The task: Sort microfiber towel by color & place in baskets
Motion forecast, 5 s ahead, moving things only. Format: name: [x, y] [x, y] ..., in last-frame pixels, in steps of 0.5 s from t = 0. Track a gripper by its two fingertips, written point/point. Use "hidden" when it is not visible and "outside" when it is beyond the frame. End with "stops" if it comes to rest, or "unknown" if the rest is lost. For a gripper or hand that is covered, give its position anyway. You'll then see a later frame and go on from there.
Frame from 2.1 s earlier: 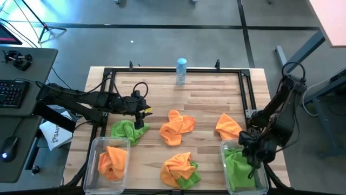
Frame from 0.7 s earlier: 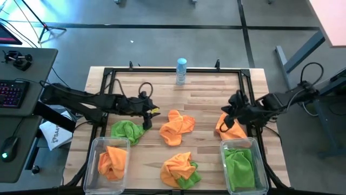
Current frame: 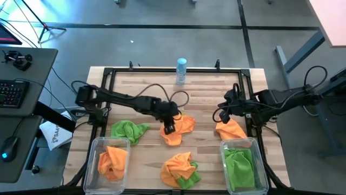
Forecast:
orange microfiber towel: [176, 127] [177, 128] [176, 128] [174, 115] [155, 118] [133, 136] [116, 158] [109, 168] [111, 168] stops
robot's left gripper: [173, 120]/[174, 123] [173, 124]/[173, 128] [172, 125]/[172, 126] [174, 111]/[174, 111] [156, 106]/[156, 106] [126, 128]/[126, 128] [99, 162]/[99, 162] [93, 166]/[93, 166] [107, 156]/[107, 156] [116, 163]/[116, 163] [117, 162]/[116, 164]
robot's right gripper: [218, 106]/[218, 106] [218, 105]/[218, 105] [218, 102]/[218, 102] [217, 100]/[217, 100] [217, 103]/[217, 103] [216, 105]/[216, 105] [215, 105]/[215, 105] [212, 103]/[212, 103] stops

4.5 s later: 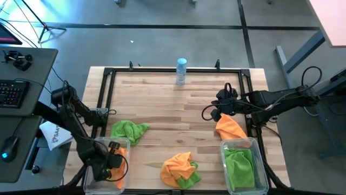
green microfiber towel: [129, 132] [129, 132] [129, 132] [129, 132] [129, 132] [129, 132] [129, 132] [129, 132] [128, 132] [131, 132] [137, 132]
robot's left gripper: [116, 163]/[116, 163] [117, 162]/[116, 164] [113, 163]/[112, 167] [108, 159]/[106, 164] [122, 143]/[122, 147] [132, 125]/[132, 127] [136, 113]/[137, 115] [140, 112]/[143, 117] [142, 118]/[146, 124] [142, 125]/[144, 131] [153, 126]/[153, 126]
robot's right gripper: [212, 102]/[212, 102] [212, 102]/[212, 102] [212, 102]/[212, 102] [212, 102]/[212, 102] [210, 102]/[210, 102] [207, 105]/[207, 105] [201, 108]/[201, 108] stops

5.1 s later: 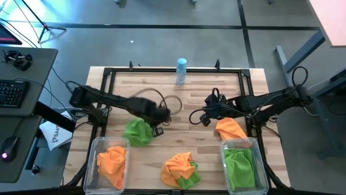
green microfiber towel: [138, 132] [157, 127] [175, 121] [189, 119] [201, 117] [215, 125] [231, 145] [242, 165] [236, 165] stops
robot's left gripper: [157, 122]/[157, 123] [168, 104]/[168, 104] [181, 102]/[181, 102] [183, 110]/[184, 111] [168, 111]/[169, 115] [154, 118]/[155, 122] [145, 122]/[146, 125] [145, 122]/[146, 126] [146, 123]/[147, 126] [146, 123]/[147, 126] [148, 125]/[149, 128]
robot's right gripper: [202, 109]/[202, 109] [189, 114]/[192, 108] [177, 118]/[180, 107] [177, 117]/[177, 117] [190, 113]/[190, 113] [221, 114]/[221, 114] [244, 152]/[244, 152] [262, 176]/[262, 176] [243, 161]/[243, 161] [243, 170]/[243, 170] [236, 166]/[236, 166]

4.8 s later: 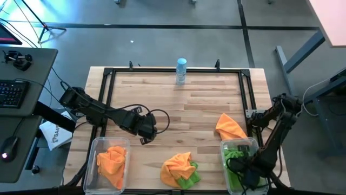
robot's left gripper: [146, 123]/[147, 127] [147, 126]/[149, 129] [148, 126]/[149, 129] [148, 126]/[150, 129] [149, 129]/[150, 133] [159, 138]/[160, 141] [167, 142]/[168, 146] [171, 139]/[171, 140] [172, 136]/[172, 138] [172, 154]/[173, 159] [168, 159]/[168, 163]
robot's right gripper: [239, 166]/[239, 166] [237, 166]/[236, 166] [239, 164]/[239, 159] [245, 163]/[245, 154] [241, 162]/[242, 153] [219, 140]/[223, 134] [212, 127]/[212, 127] [211, 121]/[211, 121] [215, 115]/[215, 115] stops

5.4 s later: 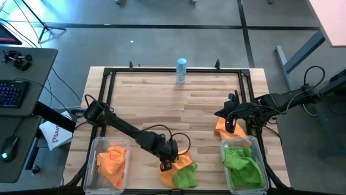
orange microfiber towel: [174, 168] [167, 157] [161, 146] [149, 139] [124, 150] [107, 163] [103, 168] [107, 168] [110, 168] stops
green microfiber towel: [185, 175] [179, 166] [173, 158] [169, 150] stops
robot's left gripper: [168, 156]/[168, 156] [170, 143]/[170, 143] [165, 126]/[165, 126] [142, 129]/[142, 129] [110, 147]/[110, 147] [84, 174]/[84, 174] [100, 163]/[100, 163] [109, 164]/[109, 164] [114, 164]/[114, 164] [115, 159]/[115, 160] [111, 161]/[111, 164]
robot's right gripper: [215, 114]/[215, 114] [215, 114]/[215, 114] [215, 114]/[215, 114] [214, 112]/[214, 112] [208, 109]/[208, 109] [202, 112]/[202, 112] [199, 109]/[199, 109] [198, 113]/[198, 113] [198, 115]/[198, 115] [196, 115]/[196, 115] [192, 115]/[192, 115]

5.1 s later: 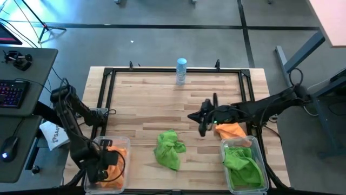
green microfiber towel: [169, 150] [169, 150] [169, 150] [171, 151] [173, 152] [180, 142] [206, 146] [235, 161] [239, 165] stops
robot's left gripper: [110, 161]/[109, 164] [108, 160]/[107, 163] [110, 158]/[110, 162] [111, 158]/[111, 161] [111, 159]/[110, 162] [129, 146]/[129, 149] [154, 130]/[154, 133] [167, 125]/[167, 128] [174, 126]/[175, 129] [178, 127]/[178, 130] [178, 127]/[178, 130]
robot's right gripper: [188, 116]/[188, 116] [179, 131]/[179, 131] [170, 144]/[168, 138] [167, 147]/[165, 141] [171, 144]/[171, 144] [179, 133]/[179, 133] [212, 127]/[212, 127] [245, 153]/[245, 153] [243, 159]/[243, 159] [237, 162]/[237, 162] [237, 163]/[237, 162]

